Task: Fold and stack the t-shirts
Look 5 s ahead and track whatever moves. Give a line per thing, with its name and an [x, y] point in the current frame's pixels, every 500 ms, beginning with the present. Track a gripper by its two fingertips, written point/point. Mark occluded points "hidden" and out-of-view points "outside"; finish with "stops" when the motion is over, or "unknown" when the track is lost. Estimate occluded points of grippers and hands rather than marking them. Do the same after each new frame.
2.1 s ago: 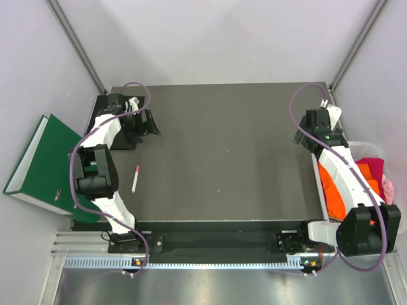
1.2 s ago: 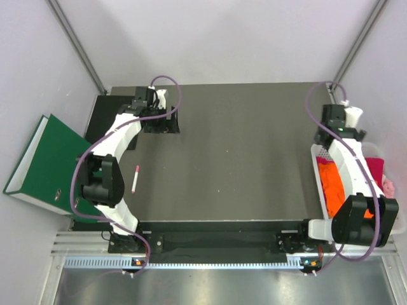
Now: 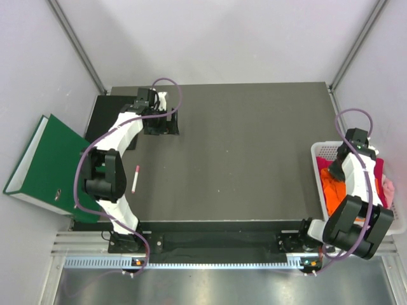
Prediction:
orange t-shirt: [348, 191] [351, 174] [298, 131] [217, 145] [186, 145] [233, 156] [233, 156] [233, 156] [233, 154] [249, 137] [269, 117]
robot's left gripper: [160, 134]/[179, 134] [160, 134]/[178, 134] [158, 130]/[177, 129] [150, 131]/[170, 130] [147, 133]/[167, 131] [151, 133]/[170, 131] [161, 136]/[180, 135] [160, 137]/[179, 136] [159, 138]/[178, 137] [153, 137]/[172, 135] [150, 137]/[170, 135]
robot's right gripper: [337, 180]/[337, 180] [351, 144]/[351, 144] [268, 103]/[268, 103] [185, 134]/[185, 134] [218, 109]/[218, 109] [262, 133]/[285, 135] [245, 138]/[263, 141] [233, 141]/[248, 142] [240, 143]/[240, 143] [263, 82]/[264, 82] [344, 30]/[344, 30]

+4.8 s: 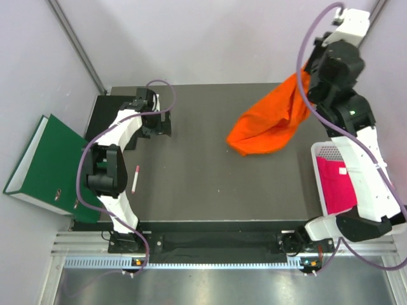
orange t-shirt: [275, 116] [258, 119] [209, 116] [256, 121] [348, 123] [271, 144] [231, 157] stops
robot's left gripper: [151, 137]/[170, 135] [149, 137]/[169, 135] [141, 137]/[161, 133] [142, 137]/[162, 133] [142, 137]/[162, 133] [136, 118]/[157, 113] [130, 120]/[151, 114] [160, 141]/[180, 139] [163, 150]/[182, 148] stops
robot's right gripper: [324, 48]/[324, 48] [289, 25]/[289, 25] [222, 45]/[223, 45] [320, 31]/[320, 31] [344, 25]/[345, 25] [204, 122]/[204, 122] [153, 150]/[167, 138] [241, 115]/[261, 116] [257, 127]/[266, 137] [266, 135]/[271, 148] [267, 128]/[269, 140]

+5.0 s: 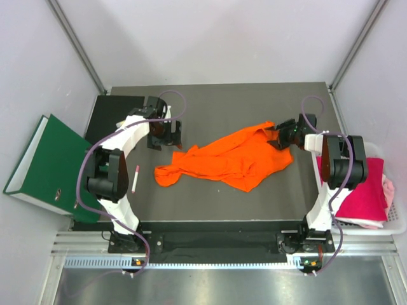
orange t-shirt: [231, 158] [237, 155] [242, 151] [243, 151] [243, 151] [243, 151] [243, 151] [240, 149] [211, 144] [203, 144] [201, 144]
robot's left gripper: [162, 149]/[181, 148] [161, 147]/[180, 146] [161, 148]/[180, 147] [160, 151]/[180, 150] [161, 151]/[181, 151] [170, 153]/[189, 155] [184, 162]/[200, 166] [187, 150]/[187, 150] [152, 131]/[156, 130] [147, 138]/[168, 137] [182, 146]/[201, 151]
robot's right gripper: [266, 129]/[269, 140] [268, 132]/[268, 135] [273, 101]/[274, 102] [266, 105]/[273, 118] [267, 98]/[274, 110] [255, 111]/[273, 117] [259, 123]/[277, 130] [258, 131]/[276, 138] [256, 136]/[273, 142] [252, 149]/[269, 155] [241, 159]/[242, 159]

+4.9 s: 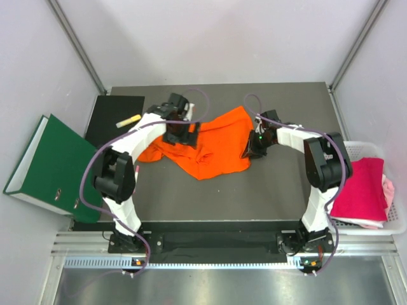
robot's left gripper: [176, 145]/[196, 148] [191, 155]/[206, 161] [189, 150]/[189, 150] [177, 147]/[177, 147] [167, 161]/[187, 165] [167, 158]/[187, 160] [159, 155]/[174, 146] [168, 158]/[174, 148] [172, 147]/[172, 147] [154, 126]/[154, 126] [152, 128]/[152, 128]
robot's right gripper: [243, 157]/[246, 158] [241, 159]/[241, 159] [242, 159]/[243, 159] [253, 159]/[253, 159] [253, 159]/[253, 159] [253, 159]/[253, 159] [252, 159]/[252, 159] [252, 159]/[252, 159] [252, 159]/[252, 159] [256, 155]/[267, 163] [249, 160]/[255, 171]

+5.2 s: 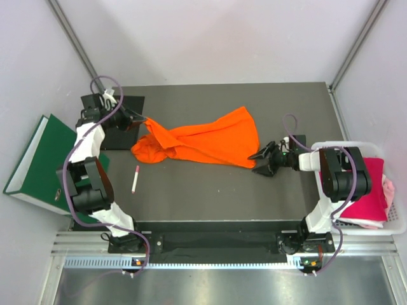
orange t-shirt: [203, 140] [198, 137] [198, 137] [198, 137] [194, 136] [196, 124] [213, 117] [217, 138] [206, 150] [209, 155] [212, 150]
robot's left gripper: [146, 119]/[146, 119] [138, 110]/[138, 110] [138, 112]/[138, 112] [139, 112]/[139, 112] [138, 113]/[138, 113] [129, 99]/[129, 99] [111, 72]/[111, 72] [97, 65]/[97, 65] [127, 68]/[127, 68] [164, 99]/[164, 99] [159, 93]/[159, 93]
robot's right gripper: [248, 159]/[253, 170] [246, 145]/[248, 156] [234, 155]/[236, 167] [235, 150]/[236, 159] [245, 160]/[245, 160] [266, 94]/[266, 94] [303, 70]/[303, 70] [331, 99]/[332, 99] [283, 107]/[283, 107] [264, 115]/[264, 115] [267, 108]/[267, 108]

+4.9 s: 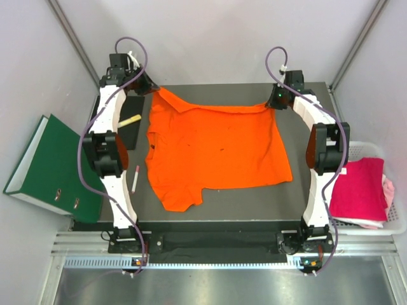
orange t-shirt: [212, 147] [212, 157] [212, 160] [212, 161] [213, 163] [213, 164] [213, 164] [214, 161] [216, 151] [216, 146] [216, 146]
robot's left gripper: [159, 89]/[159, 89] [160, 122]/[160, 122] [157, 117]/[157, 117] [157, 134]/[157, 134] [149, 177]/[164, 165] [143, 159]/[160, 147] [149, 152]/[161, 143] [156, 135]/[156, 135] [156, 124]/[156, 124] [156, 116]/[156, 116] [149, 136]/[165, 124]
robot's right gripper: [267, 106]/[267, 106] [267, 119]/[267, 119] [269, 142]/[270, 142] [264, 151]/[280, 155] [265, 146]/[285, 150] [267, 137]/[287, 141] [271, 134]/[272, 135] [272, 129]/[272, 129] [273, 116]/[273, 116] [271, 109]/[276, 111] [278, 114]/[296, 122]

